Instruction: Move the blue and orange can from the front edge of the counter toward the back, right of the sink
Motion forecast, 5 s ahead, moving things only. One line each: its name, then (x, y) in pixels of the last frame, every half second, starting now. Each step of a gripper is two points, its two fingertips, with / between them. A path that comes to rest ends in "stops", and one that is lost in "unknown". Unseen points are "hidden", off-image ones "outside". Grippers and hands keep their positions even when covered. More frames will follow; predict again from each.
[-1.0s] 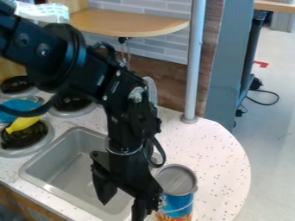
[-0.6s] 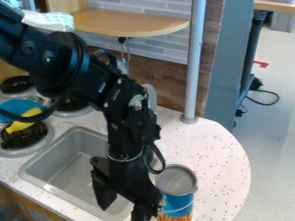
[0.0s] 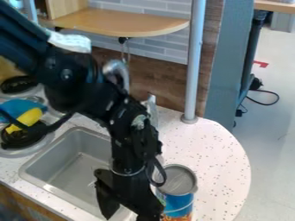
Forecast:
blue and orange can: (175, 197) (176, 197) (184, 192) (191, 188) (198, 183) (195, 173) (189, 161) (190, 155) (190, 151) stops
black robot gripper: (107, 219)/(140, 219) (114, 219)/(146, 219) (133, 214)/(165, 219) (153, 209)/(184, 219) (173, 203)/(203, 218) (168, 192)/(197, 205) (160, 178)/(188, 187) (166, 170)/(194, 178) (167, 165)/(195, 173) (161, 171)/(192, 182) (158, 174)/(190, 187)

